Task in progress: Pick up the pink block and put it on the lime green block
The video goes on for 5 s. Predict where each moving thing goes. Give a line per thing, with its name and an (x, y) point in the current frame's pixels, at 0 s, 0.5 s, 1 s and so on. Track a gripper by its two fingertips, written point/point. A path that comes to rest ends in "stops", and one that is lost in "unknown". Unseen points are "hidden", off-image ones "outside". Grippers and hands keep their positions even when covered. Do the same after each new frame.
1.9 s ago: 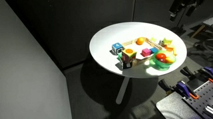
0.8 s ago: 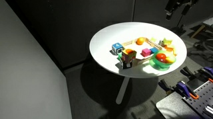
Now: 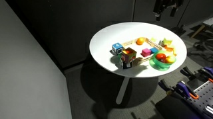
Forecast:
gripper: (172, 17)/(159, 21) (169, 19)/(157, 23) (167, 19)/(155, 23) (167, 20)/(155, 24) (166, 24)/(155, 28) (162, 28)/(151, 31) (158, 32)/(148, 35) (155, 36)/(146, 39) (154, 39)/(145, 42) (153, 37)/(144, 40) (153, 38)/(145, 40)

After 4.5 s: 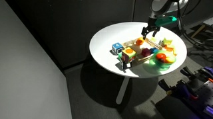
pink block: (146, 53) (146, 53) (146, 53) (146, 53) (146, 53) (146, 53) (146, 53) (145, 53) (145, 52) (145, 49) (146, 47)
gripper: (153, 37)/(144, 40) (153, 38)/(145, 41) (153, 43)/(144, 45) (151, 46)/(143, 49) (151, 47)/(143, 50) (150, 47)/(143, 51) (150, 49)/(143, 52) (148, 50)/(142, 54) (146, 51)/(142, 54) (146, 49)/(142, 51) (148, 46)/(144, 48)

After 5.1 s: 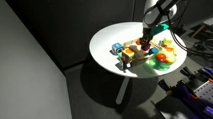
pink block: (146, 47) (142, 47) (138, 48) (136, 48) (135, 47) (133, 46) (131, 46) (128, 47) (125, 49) (126, 50) (126, 51)
gripper: (147, 45)/(143, 47) (144, 47)/(140, 49) (139, 47)/(135, 50) (138, 47)/(135, 50) (138, 47)/(134, 50) (135, 46)/(131, 48) (132, 43)/(128, 45) (129, 45)/(125, 47) (127, 47)/(123, 50) (129, 48)/(124, 50) (129, 48)/(125, 51)

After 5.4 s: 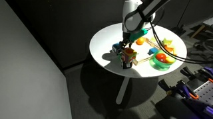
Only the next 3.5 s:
gripper: (130, 48)/(123, 51) (127, 46)/(120, 50) (125, 43)/(117, 48) (127, 42)/(119, 46) (131, 41)/(123, 46) (138, 42)/(130, 47) (147, 42)/(138, 48) (156, 41)/(147, 47)

